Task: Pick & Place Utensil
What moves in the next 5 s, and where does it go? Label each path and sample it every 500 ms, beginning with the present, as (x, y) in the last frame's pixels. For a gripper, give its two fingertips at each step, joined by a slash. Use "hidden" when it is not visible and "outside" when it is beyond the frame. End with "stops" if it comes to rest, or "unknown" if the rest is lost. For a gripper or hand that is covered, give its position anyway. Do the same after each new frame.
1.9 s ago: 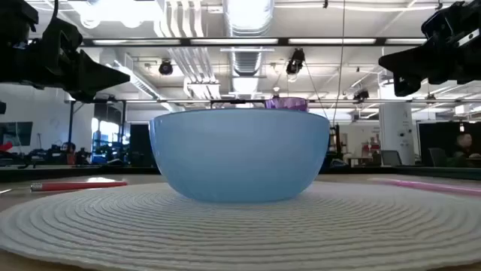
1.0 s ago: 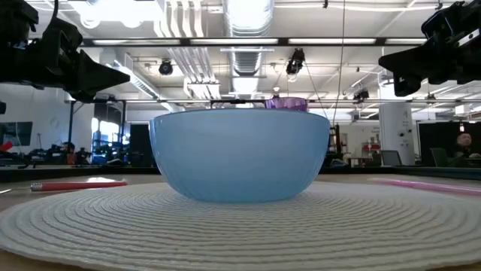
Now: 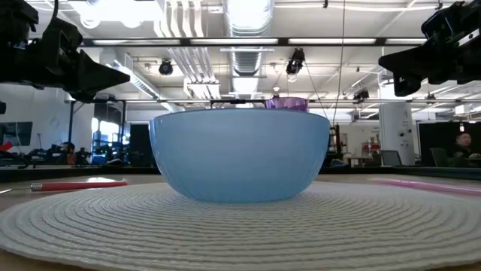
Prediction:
robot's right gripper: (379, 63)/(379, 63) (379, 63)/(379, 63) (379, 63)/(379, 63) (379, 63)/(379, 63) (378, 43)/(378, 43) (386, 17)/(378, 30) outside outside outside/(324, 2) (304, 40)/(300, 45) (292, 72)/(288, 76)

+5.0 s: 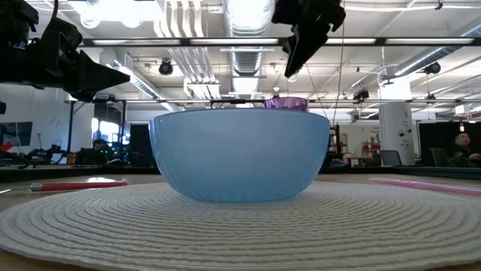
purple plastic cup: (286, 138) (286, 138) (286, 138) (291, 136) (307, 124) (335, 105) (339, 123) (331, 132) stops
robot's right gripper: (292, 72)/(288, 76) (289, 88)/(286, 92) (289, 101)/(286, 104) (289, 104)/(289, 104) (310, 87)/(310, 87) (340, 64)/(340, 64) (341, 84)/(341, 84) (333, 94)/(333, 94) (333, 93)/(333, 94) (335, 93)/(332, 94) (338, 84)/(332, 88)

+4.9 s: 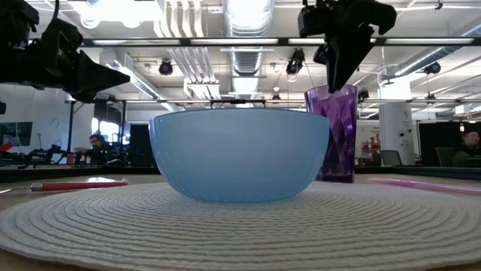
robot's left gripper: (127, 89)/(127, 89) (127, 87)/(127, 87) (129, 74)/(127, 69) (114, 80)/(113, 70) (74, 78)/(71, 58) (17, 113)/(26, 94) (4, 121)/(17, 104) outside outside outside outside
robot's right gripper: (337, 87)/(332, 91) (339, 62)/(335, 67) (335, 33)/(332, 40) (334, 31)/(331, 38) (334, 31)/(331, 37) (334, 31)/(331, 38) (335, 34)/(332, 40) (341, 47)/(338, 52) (343, 45)/(339, 51) (349, 39)/(344, 45) (350, 38)/(344, 44)

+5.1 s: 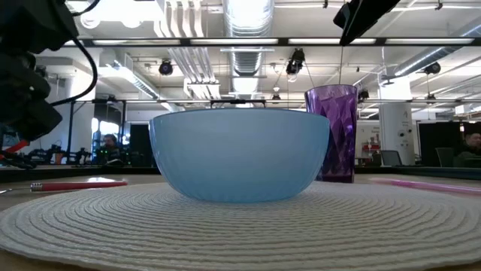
red-handled fork: (53, 187) (61, 187) (61, 187) (61, 187) (61, 187) (67, 184) (75, 176) (84, 160) (109, 120) (141, 69) (156, 36)
robot's left gripper: outside outside outside outside outside outside outside outside (44, 151)/(44, 151) (104, 110)/(104, 110) (141, 71)/(141, 71)
robot's right gripper: (350, 38)/(344, 44) (349, 38)/(344, 44) (349, 38)/(344, 44) (350, 38)/(344, 44) (349, 39)/(344, 43) (349, 39)/(344, 43) (349, 39)/(344, 43) (348, 39)/(344, 43) (339, 31)/(334, 36) outside/(327, 8) outside

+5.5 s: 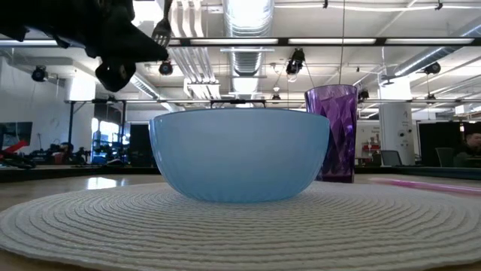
red-handled fork: (167, 9) (180, 13) (194, 17) (196, 15) (197, 15) (198, 16) (201, 18) (206, 21) (244, 14) (283, 7) (310, 2)
robot's left gripper: (165, 57)/(165, 57) (182, 67)/(182, 67) (194, 68)/(194, 68) (198, 64)/(198, 64) (199, 65)/(199, 65) (199, 66)/(199, 66) (199, 67)/(199, 67) (198, 73)/(197, 68) (200, 69)/(198, 59) stops

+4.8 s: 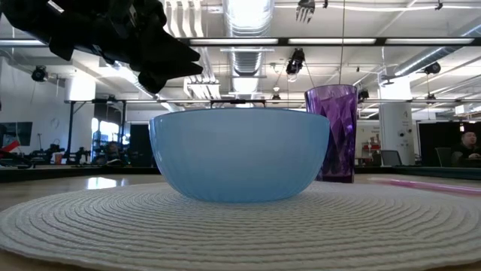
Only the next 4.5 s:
red-handled fork: (306, 3) hidden hidden hidden (304, 11) (299, 29) (287, 65) (275, 105) (275, 127) (279, 135)
robot's left gripper: (200, 70)/(198, 60) (200, 71)/(198, 61) (199, 74)/(197, 64) (199, 74)/(197, 64) (199, 74)/(196, 65) (199, 74)/(196, 65) (194, 71)/(192, 62) (185, 76)/(184, 69) (186, 89)/(186, 83) (185, 92)/(186, 86)
robot's right gripper: outside outside outside outside outside outside (314, 25)/(316, 29) (307, 66)/(309, 70) (304, 91)/(305, 95) (310, 107)/(311, 110)

